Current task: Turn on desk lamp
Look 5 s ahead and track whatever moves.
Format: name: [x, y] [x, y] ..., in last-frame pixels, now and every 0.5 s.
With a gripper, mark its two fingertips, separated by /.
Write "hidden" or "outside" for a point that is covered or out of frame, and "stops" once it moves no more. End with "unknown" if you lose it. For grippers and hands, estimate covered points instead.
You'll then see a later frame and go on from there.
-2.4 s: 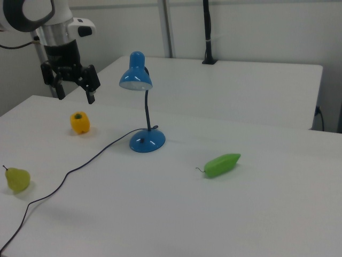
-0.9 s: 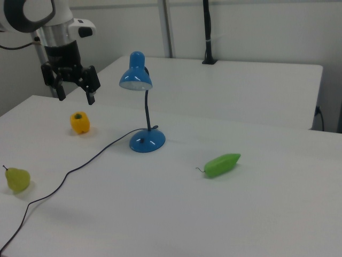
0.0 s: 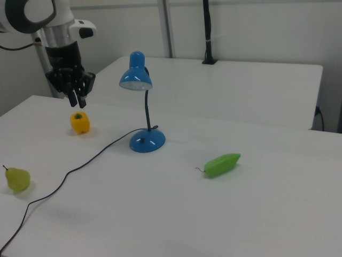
black two-finger gripper: [74, 105]/[82, 107] [78, 108]/[84, 109] [82, 110]/[86, 110] [90, 115]/[92, 115] [101, 125]/[104, 124] [113, 133]/[116, 132] [124, 136]/[127, 135] [130, 136]/[133, 135] [136, 137]/[139, 136] [138, 137]/[141, 136] [140, 138]/[143, 137]

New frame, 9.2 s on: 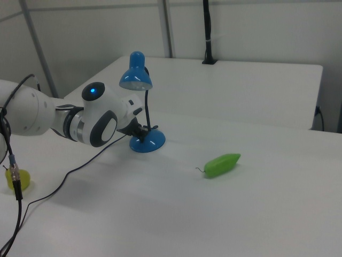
black two-finger gripper: [141, 140]/[143, 139] [141, 140]/[143, 139] [141, 141]/[143, 140] [141, 140]/[143, 139] [141, 140]/[143, 139] [142, 140]/[144, 139] [142, 139]/[144, 138] [138, 139]/[142, 139] [132, 140]/[137, 140] [121, 138]/[131, 139] [93, 125]/[118, 128]

